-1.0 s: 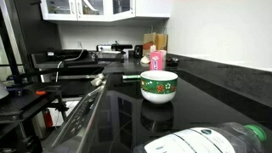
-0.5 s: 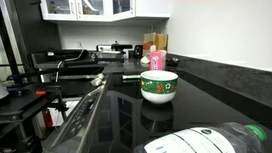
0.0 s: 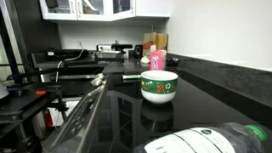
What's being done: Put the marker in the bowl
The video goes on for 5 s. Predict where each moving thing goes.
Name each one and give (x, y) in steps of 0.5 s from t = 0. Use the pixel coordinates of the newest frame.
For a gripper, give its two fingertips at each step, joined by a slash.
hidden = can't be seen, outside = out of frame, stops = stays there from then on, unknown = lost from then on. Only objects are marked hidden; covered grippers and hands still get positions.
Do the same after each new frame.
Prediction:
green marker: (136, 77) (136, 77) (136, 77) (136, 77) (136, 77) (136, 76) (136, 76) (137, 72) (139, 63) (144, 50) (153, 40)
gripper: outside/(52, 7) (85, 23)/(93, 29) (109, 43)/(109, 44) (124, 64)/(123, 61) (137, 74)/(134, 70) (141, 77)/(140, 75) (141, 77)/(140, 76) (142, 75)/(141, 74) (149, 63)/(148, 63) (155, 42)/(153, 41) (167, 30)/(163, 30)

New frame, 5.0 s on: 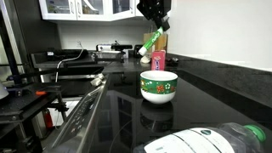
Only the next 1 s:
green marker: (153, 40) (162, 46) (167, 63)
gripper: (167, 30)/(163, 30) (174, 37)/(169, 38) (176, 57)/(172, 56)

